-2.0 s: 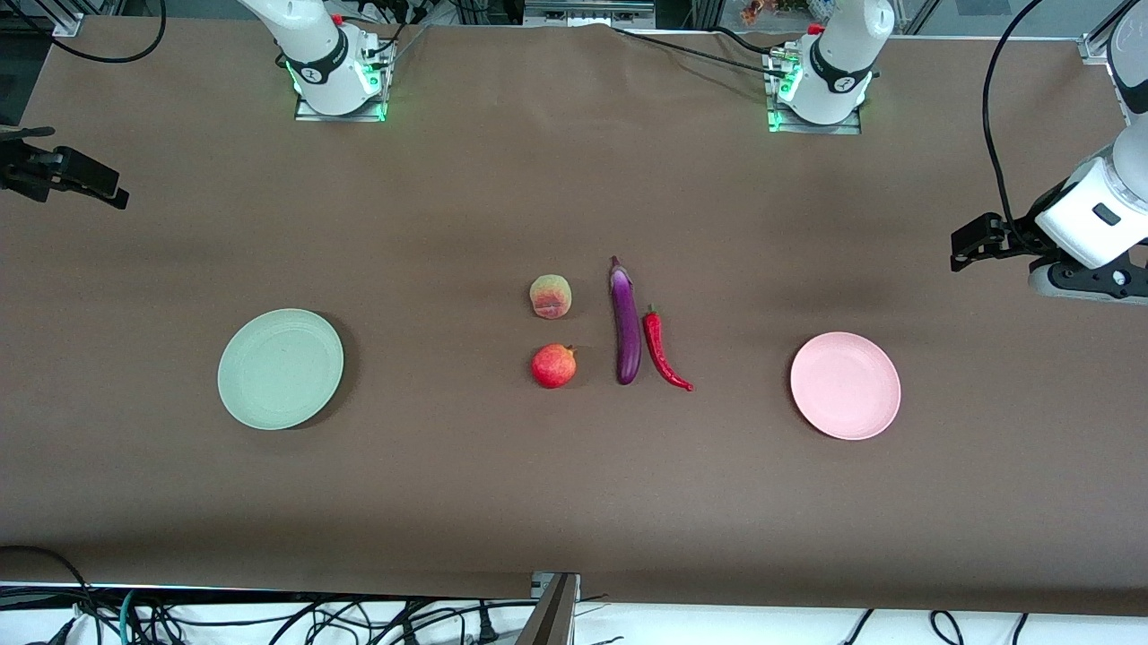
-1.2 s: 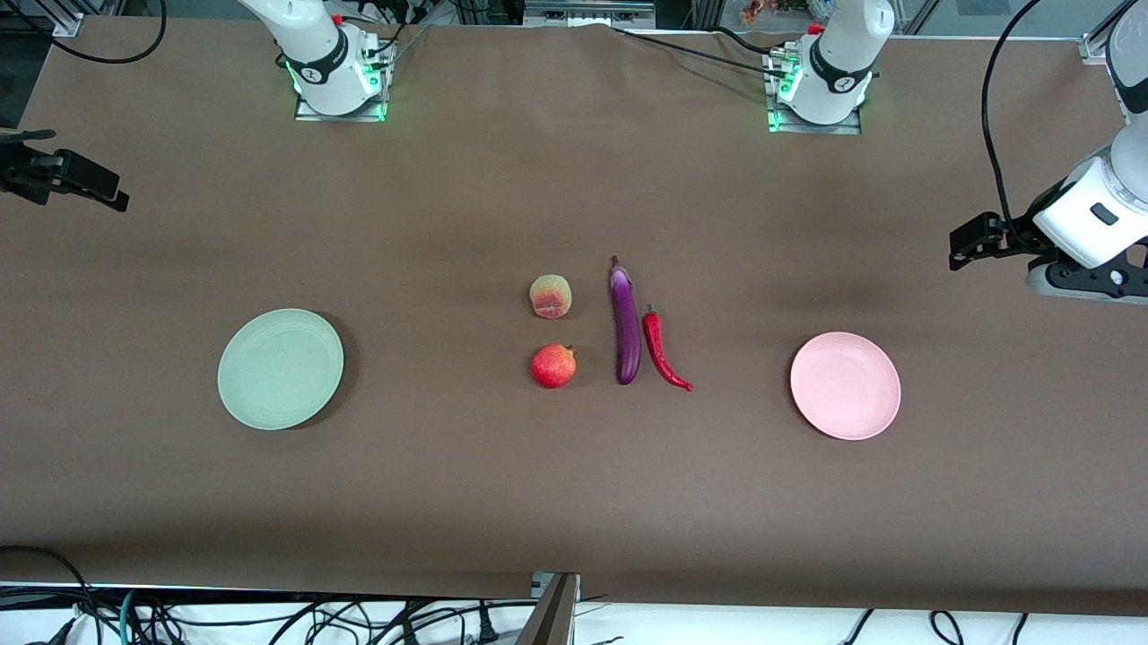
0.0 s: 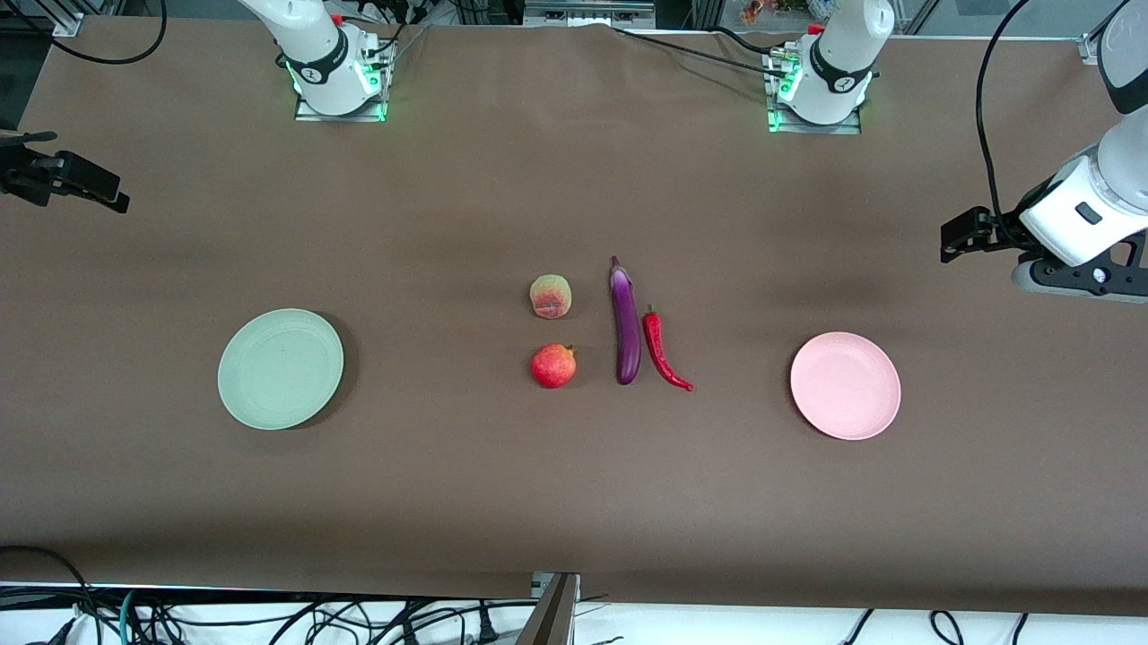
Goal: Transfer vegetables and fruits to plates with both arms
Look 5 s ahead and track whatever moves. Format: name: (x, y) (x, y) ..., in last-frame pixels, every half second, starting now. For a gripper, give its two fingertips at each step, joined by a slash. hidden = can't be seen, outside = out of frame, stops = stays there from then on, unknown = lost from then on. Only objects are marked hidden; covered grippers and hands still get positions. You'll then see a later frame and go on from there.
yellow-pink peach: (551, 296) (551, 296) (551, 296) (551, 296) (551, 296) (551, 296) (551, 296) (551, 296) (551, 296) (481, 301) (393, 307)
red chili pepper: (662, 353) (662, 353) (662, 353) (662, 353) (662, 353) (662, 353) (664, 354) (706, 362) (814, 377) (837, 382) (838, 385)
robot's left gripper: (945, 256)/(1017, 263) (929, 262)/(998, 268) (879, 288)/(940, 295) (767, 357)/(818, 354) (684, 372)/(728, 356) (644, 371)/(677, 345) (655, 362)/(664, 356) (692, 367)/(699, 363) (801, 384)/(810, 383) (840, 387)/(855, 388) (774, 383)/(823, 386)
robot's right gripper: (50, 200)/(122, 207) (51, 203)/(122, 209) (68, 223)/(136, 230) (159, 276)/(223, 275) (314, 310)/(369, 309) (426, 314)/(479, 318) (501, 307)/(550, 314) (523, 294)/(570, 301) (528, 294)/(573, 300) (528, 295)/(565, 298) (381, 305)/(423, 303)

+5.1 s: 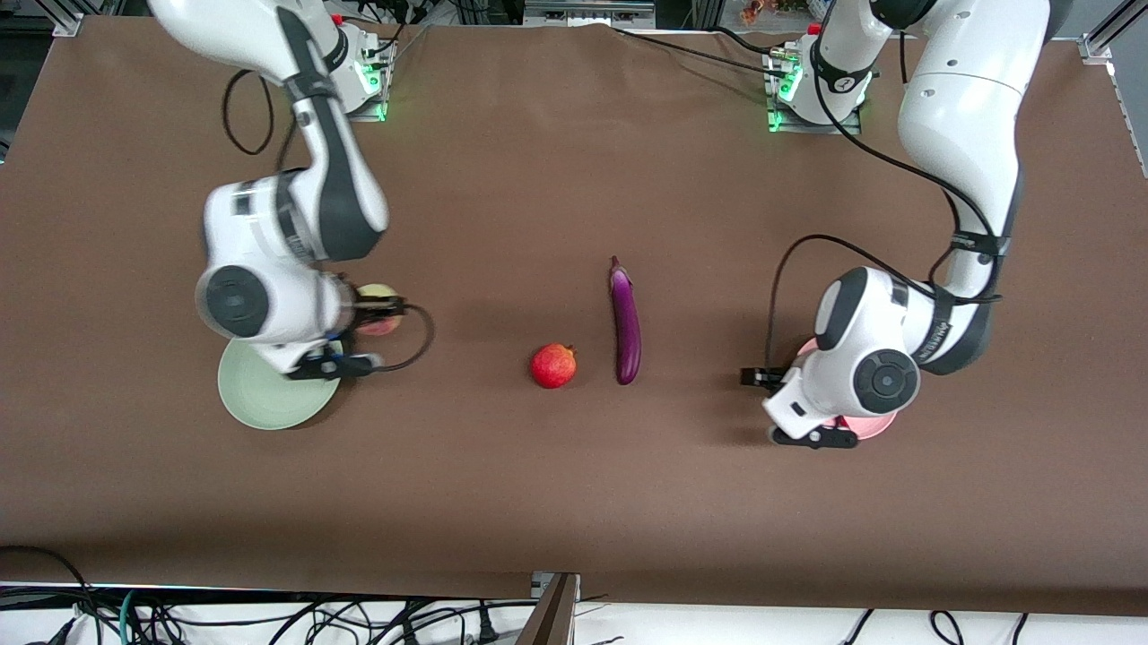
yellow-pink peach: (377, 308) (268, 332) (250, 350) (249, 357) (249, 357) hidden hidden hidden (249, 357) stops
red pomegranate: (553, 366) (553, 366) (553, 366) (553, 366) (553, 366) (553, 366) (553, 366) (553, 366) (545, 366) (525, 368) (482, 366)
purple eggplant: (624, 322) (624, 322) (624, 322) (662, 328) (767, 337) (839, 349) (834, 353) (829, 357) stops
robot's left gripper: (749, 377)/(799, 380) (618, 357)/(664, 357) (607, 349)/(642, 349) (648, 359)/(667, 358) (771, 377)/(793, 381) (815, 382)/(847, 391) (808, 382)/(859, 397) (857, 379)/(920, 394) (938, 350)/(1014, 359) (986, 282)/(1063, 287) (960, 207)/(1036, 215)
robot's right gripper: (347, 313)/(389, 310) (238, 334)/(279, 333) (228, 352)/(267, 354) (225, 358)/(270, 360) (252, 360)/(303, 357) (385, 347)/(436, 354) (500, 348)/(547, 360) (522, 356)/(567, 366) (535, 360)/(580, 368) (535, 366)/(576, 374) (428, 355)/(474, 357)

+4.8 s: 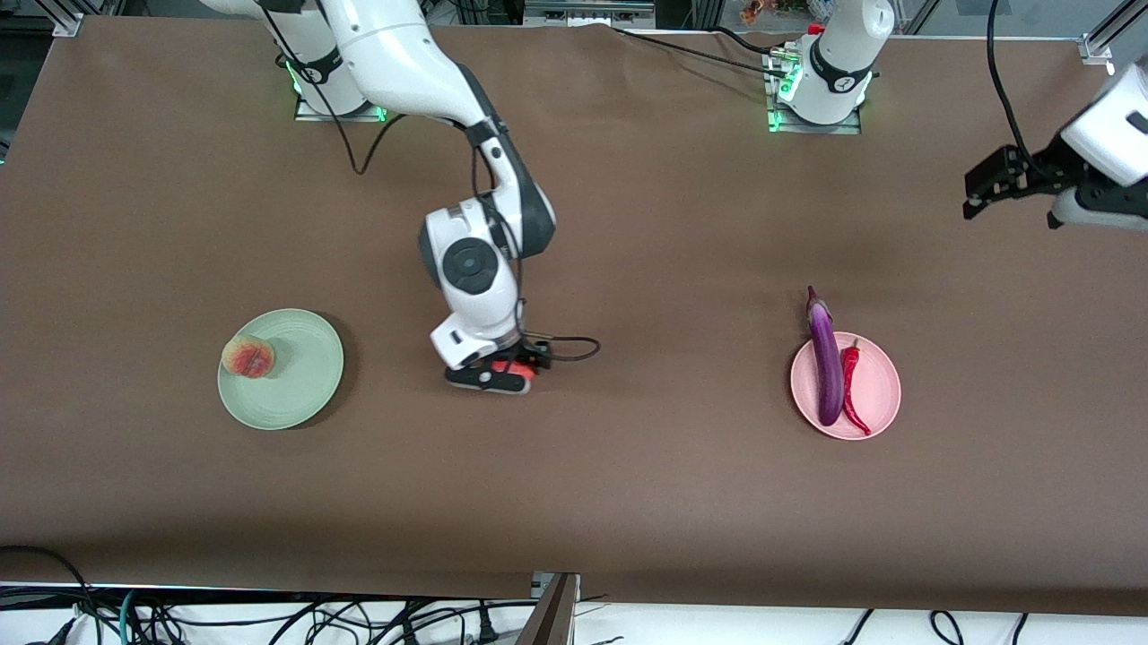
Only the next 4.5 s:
red pomegranate: (513, 369) (430, 361) (347, 354) (305, 348) stops
robot's left gripper: (967, 215)/(1045, 223) (943, 211)/(1018, 221) (941, 207)/(1016, 217) (941, 206)/(1015, 216) (938, 206)/(1013, 216) (937, 207)/(1011, 217) (929, 226)/(1001, 236) stops
robot's right gripper: (492, 364)/(535, 370) (320, 352)/(368, 349) (255, 345)/(301, 344) (283, 350)/(326, 348) (261, 353)/(311, 351) (212, 318)/(266, 316) (161, 277)/(223, 280) (102, 191)/(169, 194) (76, 163)/(149, 165) (84, 165)/(156, 167)

